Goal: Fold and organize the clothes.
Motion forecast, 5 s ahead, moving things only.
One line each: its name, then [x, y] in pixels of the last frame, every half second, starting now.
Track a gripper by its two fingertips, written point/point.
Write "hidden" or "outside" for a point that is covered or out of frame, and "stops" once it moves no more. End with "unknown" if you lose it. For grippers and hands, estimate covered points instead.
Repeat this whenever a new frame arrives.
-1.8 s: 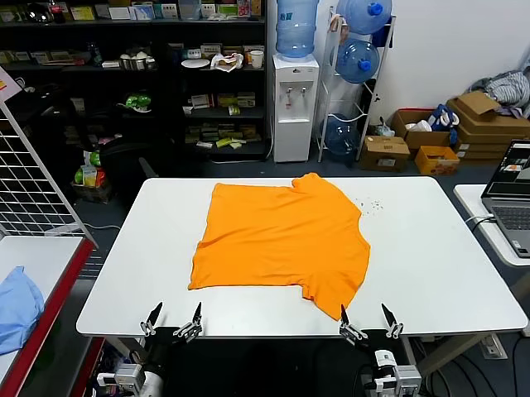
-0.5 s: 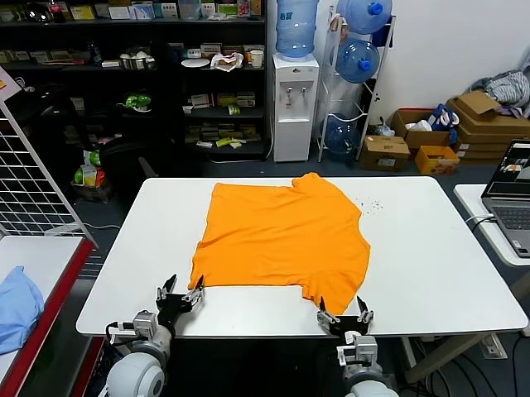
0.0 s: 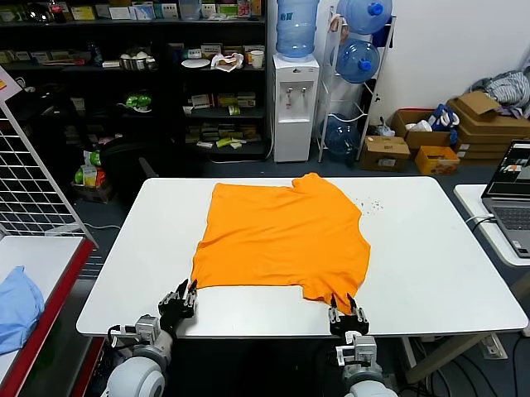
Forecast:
orange T-shirt: [286, 239] [287, 240] [289, 247] [291, 251] [291, 240] stops
robot's left gripper: [188, 280]/[198, 280] [195, 281]/[197, 281] [191, 290]/[193, 291] [200, 288]/[202, 288] [209, 249]/[210, 249] [206, 229]/[209, 229] [192, 230]/[212, 231] [190, 260]/[220, 261] [192, 265]/[222, 265] [194, 264]/[220, 265] [204, 264]/[213, 265]
robot's right gripper: [345, 291]/[335, 291] [344, 290]/[341, 290] [359, 297]/[356, 297] [368, 274]/[365, 274] [357, 242]/[354, 241] [350, 229]/[337, 229] [365, 227]/[334, 227] [384, 252]/[351, 252] [388, 259]/[357, 258] [374, 260]/[357, 260] [368, 263]/[366, 262]

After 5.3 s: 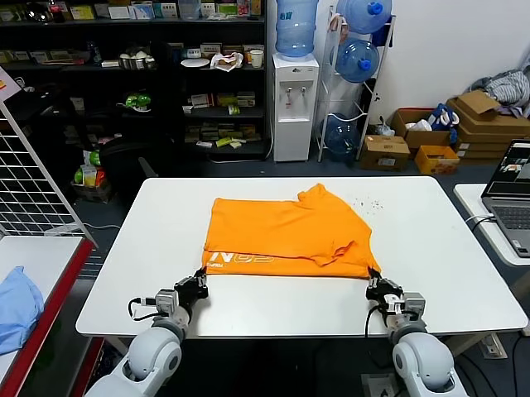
orange T-shirt: [291, 237] [290, 258] [291, 275] [291, 275] [291, 275] [291, 275] [291, 275] [291, 275] [291, 275] [291, 275] [292, 282]
robot's left gripper: [205, 266]/[207, 266] [193, 280]/[195, 280] [191, 311]/[200, 312] [178, 286]/[206, 289] [188, 235]/[216, 234] [195, 224]/[221, 223] [199, 227]/[225, 226] [207, 231]/[221, 231] [215, 230]/[216, 230] [207, 227]/[209, 227] [206, 234]/[208, 234]
robot's right gripper: [372, 262]/[370, 262] [382, 284]/[379, 284] [390, 301]/[373, 301] [388, 257]/[354, 259] [367, 201]/[337, 201] [346, 201]/[319, 201] [336, 207]/[312, 208] [324, 211]/[314, 211] [319, 206]/[317, 206] [329, 206]/[327, 206] [340, 223]/[338, 224]

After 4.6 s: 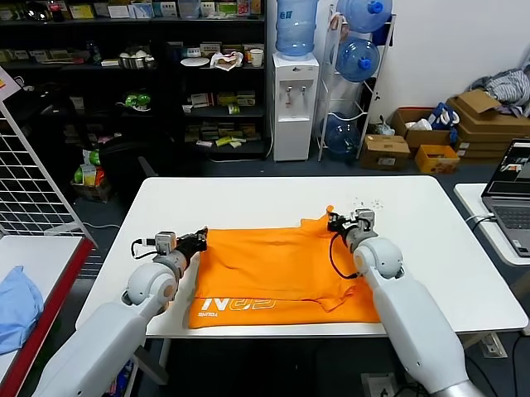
orange T-shirt: [291, 275] [292, 283] [293, 290] [294, 291] [294, 292] [294, 292] [294, 292] [281, 289] [218, 283] [190, 280] [206, 282]
robot's left gripper: [206, 227]/[208, 227] [207, 238]/[209, 238] [209, 259]/[216, 260] [198, 274]/[223, 278] [193, 284]/[223, 287] [196, 290]/[218, 292] [206, 293]/[210, 293] [195, 278]/[197, 279] [129, 264]/[131, 264] [101, 250]/[103, 250] [178, 264]/[180, 263]
robot's right gripper: [332, 209]/[329, 209] [342, 227]/[339, 227] [353, 245]/[343, 247] [370, 254]/[341, 258] [376, 258]/[342, 261] [377, 259]/[343, 262] [378, 259]/[344, 262] [377, 255]/[343, 258] [374, 250]/[341, 253] [379, 252]/[346, 254] [385, 261]/[351, 261]

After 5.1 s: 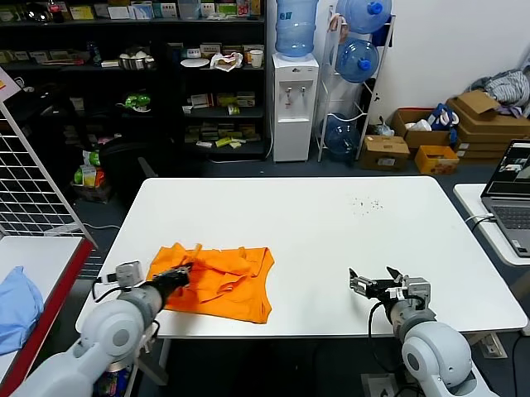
orange T-shirt: [210, 282] [223, 284] [223, 284] [223, 284] [223, 284] [223, 284] [223, 284] [223, 284] [222, 282] [173, 268] [118, 257]
robot's left gripper: [193, 262]/[195, 262] [237, 266]/[239, 266] [244, 264]/[253, 263] [212, 262]/[238, 259] [168, 268]/[195, 267] [166, 270]/[191, 271] [178, 273]/[192, 274] [187, 273]/[189, 274] [184, 262]/[186, 262] [137, 236]/[140, 236] [89, 222]/[91, 222]
robot's right gripper: [385, 261]/[351, 262] [381, 261]/[348, 262] [381, 260]/[348, 261] [380, 257]/[347, 257] [378, 256]/[345, 257] [377, 258]/[344, 259] [378, 259]/[345, 259] [379, 258]/[346, 259] [377, 254]/[344, 255] [377, 244]/[344, 245] [382, 242]/[348, 243]

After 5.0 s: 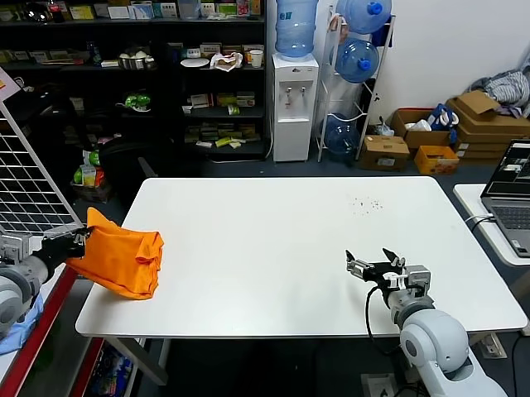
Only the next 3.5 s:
orange T-shirt: [118, 257] [139, 257] [269, 259] [289, 261] [310, 263] stops
robot's left gripper: [89, 222]/[91, 222] [156, 231]/[158, 231] [306, 242]/[307, 242] [342, 234]/[344, 234] [341, 223]/[355, 223] [250, 216]/[278, 216] [175, 249]/[207, 253] [158, 269]/[194, 275]
robot's right gripper: [382, 242]/[348, 243] [396, 250]/[362, 249] [426, 263]/[389, 259] [430, 262]/[392, 258] [425, 251]/[388, 248] [428, 235]/[391, 234] [432, 248]/[394, 247] [437, 266]/[397, 266]

